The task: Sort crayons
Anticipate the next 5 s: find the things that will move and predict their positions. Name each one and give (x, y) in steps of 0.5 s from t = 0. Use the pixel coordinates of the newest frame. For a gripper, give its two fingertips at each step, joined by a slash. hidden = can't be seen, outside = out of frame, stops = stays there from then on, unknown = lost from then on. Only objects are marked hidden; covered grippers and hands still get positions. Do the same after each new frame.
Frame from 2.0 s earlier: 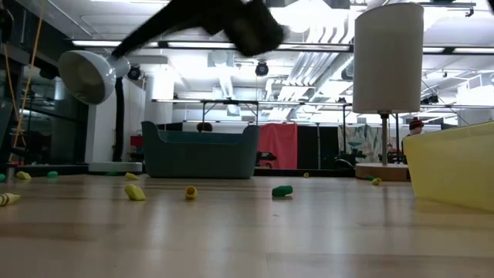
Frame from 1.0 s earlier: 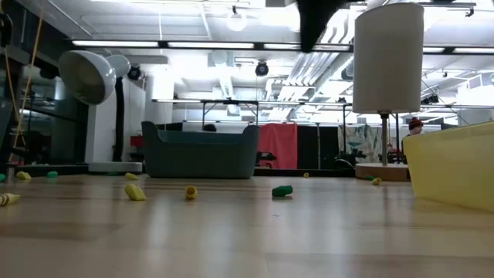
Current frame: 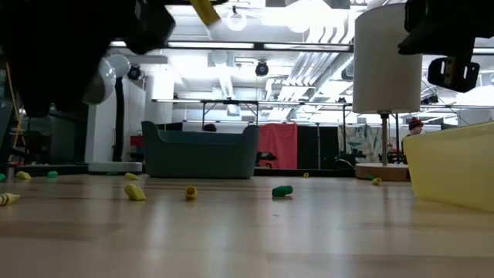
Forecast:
yellow crayon: (2, 199) (2, 199) (9, 201) (29, 205) hidden hidden hidden hidden hidden hidden hidden
robot's left gripper: (40, 111)/(65, 104) (12, 159)/(55, 166) outside/(25, 196) outside/(34, 219) (173, 124)/(173, 124) outside outside outside outside outside outside
robot's right gripper: (399, 50)/(399, 50) (402, 55)/(402, 55) (405, 55)/(405, 55) (408, 56)/(408, 56) (411, 55)/(411, 55) (406, 55)/(406, 55) (380, 45)/(380, 45) (376, 46)/(376, 46) (377, 47)/(377, 47) (387, 45)/(387, 45) (391, 44)/(391, 44)

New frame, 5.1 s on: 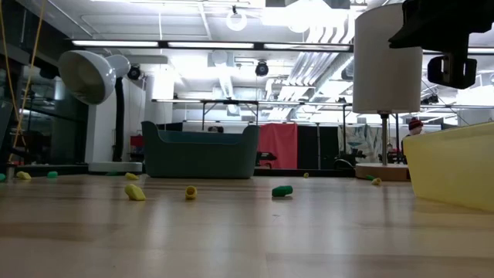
robot's left gripper: outside outside outside outside outside outside outside outside outside (375, 3)/(375, 3) outside
robot's right gripper: (391, 44)/(391, 44) (397, 43)/(397, 43) (405, 60)/(405, 61) (406, 64)/(406, 64) (407, 64)/(407, 64) (406, 65)/(406, 65) (410, 65)/(410, 65) (408, 58)/(408, 58) outside outside outside

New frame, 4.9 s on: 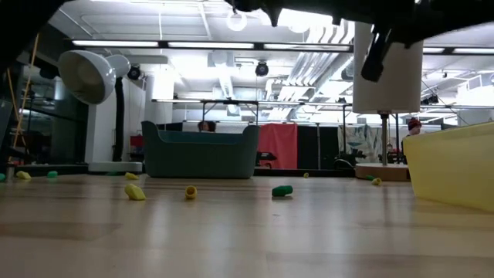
robot's left gripper: outside (422, 28)/outside (221, 0)/outside outside outside outside outside outside outside (184, 49)/(184, 49) (196, 98)/(196, 98)
robot's right gripper: outside outside outside outside outside outside outside outside outside outside (327, 38)/(327, 38)

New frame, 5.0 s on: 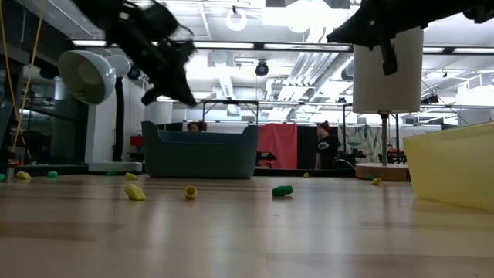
robot's left gripper: (196, 98)/(196, 98) (198, 132)/(199, 131) (203, 71)/(208, 64) outside (129, 5)/(129, 5) (128, 26)/(128, 26) (130, 40)/(130, 40) stops
robot's right gripper: (327, 38)/(327, 38) (318, 37)/(318, 37) (318, 31)/(318, 31) (316, 7)/(316, 7) outside outside (394, 16)/(394, 16) (384, 77)/(384, 77) stops

